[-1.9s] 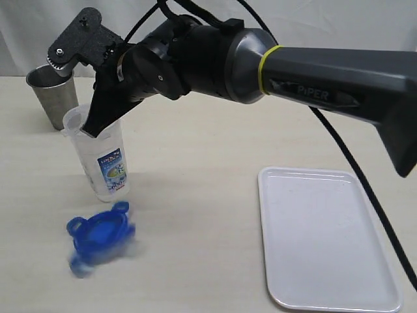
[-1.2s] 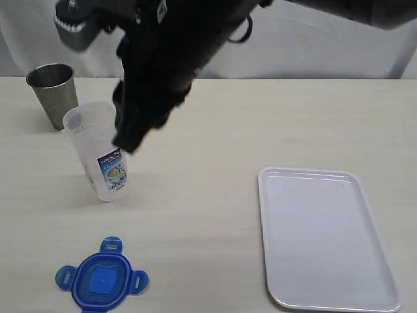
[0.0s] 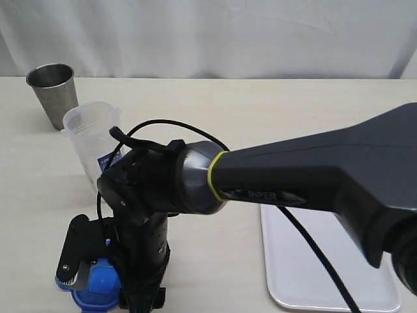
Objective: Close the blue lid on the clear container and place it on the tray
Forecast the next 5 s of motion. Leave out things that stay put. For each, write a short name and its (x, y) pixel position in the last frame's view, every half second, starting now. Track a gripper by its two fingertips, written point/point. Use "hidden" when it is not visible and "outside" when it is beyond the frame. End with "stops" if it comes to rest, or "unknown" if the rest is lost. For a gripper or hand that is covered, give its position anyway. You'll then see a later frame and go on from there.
blue lid: (102, 280) hidden hidden hidden hidden (138, 37) (108, 74) (99, 85) (95, 83) (84, 84) (87, 90)
robot's right gripper: (143, 310)/(145, 265) (140, 303)/(141, 274) (132, 280)/(133, 250) (138, 204)/(133, 171) (204, 94)/(199, 62) (190, 40)/(180, 11) (149, 73)/(129, 53) (132, 82)/(109, 63) (122, 85)/(98, 66) (118, 87)/(92, 71) (105, 108)/(78, 94)

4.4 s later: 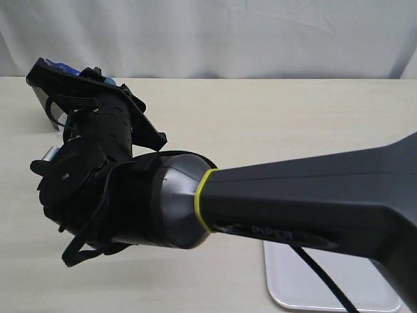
blue lid: (83, 82) (89, 90) (81, 91) (79, 92) (76, 93) (79, 105) (68, 181) (60, 244) (64, 248) stops
robot's right gripper: (118, 87)/(92, 70) (113, 103)/(86, 89) (100, 107)/(71, 94) (98, 106)/(69, 94) (98, 105)/(68, 95) (99, 103)/(66, 99) (108, 101)/(81, 84) (173, 134)/(175, 110) (98, 279)/(113, 253) (86, 271)/(101, 243) (83, 284)/(96, 247)

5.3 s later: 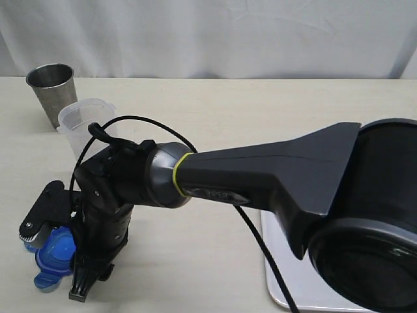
blue lid: (64, 248) (69, 257) (83, 246) hidden hidden (73, 67) (96, 90) (136, 130) (141, 140) (142, 143) (142, 143)
robot's right gripper: (91, 278)/(104, 243) (99, 277)/(107, 253) (99, 232)/(104, 202) (131, 84)/(128, 50) (122, 75)/(108, 49) (100, 85)/(79, 63) (100, 98)/(77, 81) (75, 104)/(71, 102) (133, 89)/(134, 85) (161, 155)/(182, 142) (149, 163)/(169, 143)

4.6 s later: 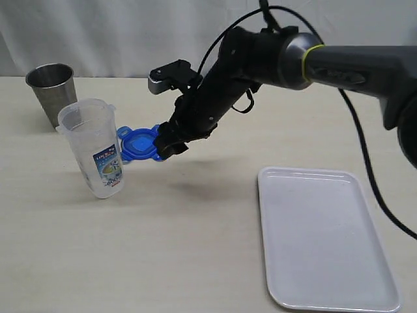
blue lid: (142, 143) (142, 143) (142, 143) (142, 143) (151, 147) (169, 147) hidden hidden (87, 50) (111, 57) (91, 71)
robot's right gripper: (159, 156)/(183, 140) (148, 166)/(168, 144) (172, 158)/(174, 156) (150, 168)/(172, 150) (150, 162)/(163, 152) (181, 162)/(193, 149) (166, 103)/(174, 81) (112, 68)/(105, 38) (121, 51)/(109, 24) (139, 74)/(128, 51) (115, 85)/(98, 64)

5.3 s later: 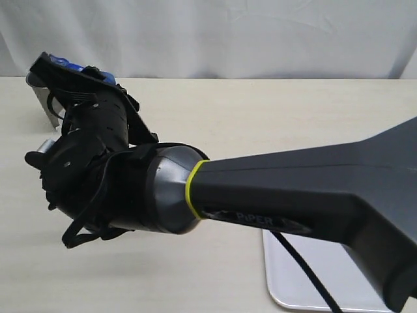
blue lid: (81, 76) (78, 92) (82, 77) (85, 62) (78, 67) (68, 83) (73, 97) (77, 108) (71, 106) (76, 106) (80, 107)
robot's right gripper: (112, 87)/(89, 69) (102, 89)/(73, 84) (96, 65)/(66, 59) (109, 54)/(79, 47) (99, 58)/(68, 51) (94, 79)/(63, 72) (92, 111)/(62, 103) (87, 130)/(57, 127) (89, 126)/(60, 124) (91, 128)/(62, 126) (95, 131)/(61, 129)

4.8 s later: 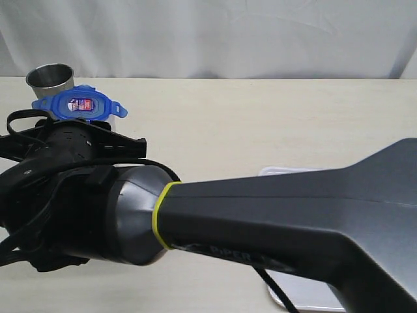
robot's left gripper: outside outside outside outside outside outside outside outside (29, 162)/(79, 188) (51, 169)/(95, 190) (72, 162)/(111, 184)
robot's right gripper: (91, 127)/(62, 126) (101, 135)/(56, 129) (98, 134)/(87, 100) (93, 45)/(96, 43) (188, 20)/(191, 19) (218, 29)/(219, 29) (217, 42)/(219, 41) (216, 43)/(218, 42) (215, 44)/(217, 44) (214, 49)/(216, 49) (216, 51)/(217, 50)

